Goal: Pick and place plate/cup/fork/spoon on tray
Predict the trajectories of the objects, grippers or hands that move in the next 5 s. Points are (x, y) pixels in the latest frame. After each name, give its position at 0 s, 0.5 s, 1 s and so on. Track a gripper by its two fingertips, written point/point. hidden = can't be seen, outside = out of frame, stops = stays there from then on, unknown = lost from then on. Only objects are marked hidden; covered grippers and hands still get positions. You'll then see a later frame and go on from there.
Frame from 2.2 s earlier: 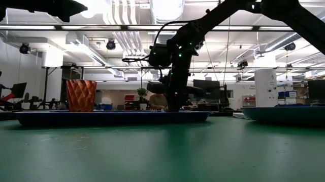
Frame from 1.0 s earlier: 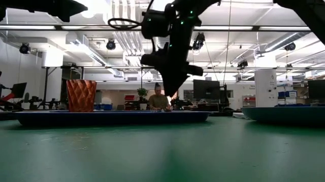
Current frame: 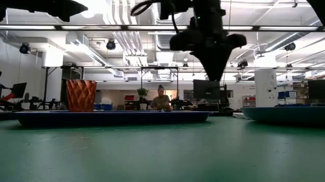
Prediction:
light blue plate: (298, 115) (298, 115) (298, 115) (298, 115) (293, 109) (283, 97) (220, 90) (158, 80) (128, 79) (119, 83) (119, 86)
robot's right gripper: (206, 73)/(209, 74) (225, 89)/(231, 88) (238, 103)/(245, 100) (242, 114)/(246, 112) (245, 113)/(245, 113) (246, 95)/(246, 95) (203, 76)/(203, 76) (143, 46)/(143, 46) (140, 56)/(140, 56) (141, 62)/(141, 62) (140, 63)/(140, 63)

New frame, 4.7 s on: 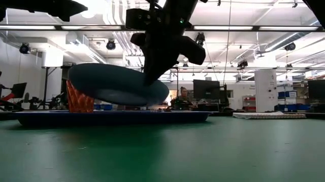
light blue plate: (118, 84) (119, 86) (114, 103) (114, 103) (111, 110) (112, 110) (111, 110) (107, 110) (105, 110) (102, 110) (101, 110)
robot's right gripper: (140, 62)/(140, 62) (140, 63)/(140, 63) (136, 81)/(136, 81) (132, 79)/(132, 79) (126, 75)/(122, 72) (132, 66)/(130, 64) (152, 78)/(152, 78) (137, 84)/(137, 84) (138, 74)/(138, 74) (130, 87)/(130, 87) (102, 55)/(102, 55)

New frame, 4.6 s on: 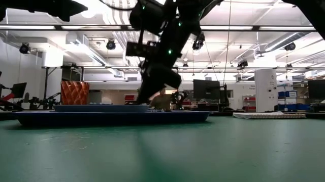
robot's right gripper: (131, 83)/(131, 83) (97, 56)/(97, 56) (100, 81)/(100, 81) (96, 72)/(96, 72) (94, 80)/(94, 80) (115, 59)/(115, 59) (151, 78)/(151, 78) (147, 93)/(147, 93) (148, 102)/(148, 102) (151, 100)/(151, 100) (154, 100)/(154, 100)

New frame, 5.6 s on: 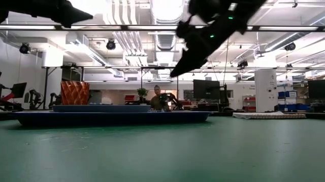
robot's left gripper: (89, 15)/(90, 17) (99, 1)/(97, 1) (80, 43)/(75, 43) (63, 32)/(63, 32) (66, 35)/(66, 35) stops
robot's right gripper: (165, 63)/(165, 63) (191, 37)/(191, 37) (216, 36)/(216, 36) (235, 36)/(235, 36) (248, 36)/(248, 36) (247, 54)/(247, 54) (244, 69)/(244, 69) (244, 80)/(244, 80) stops

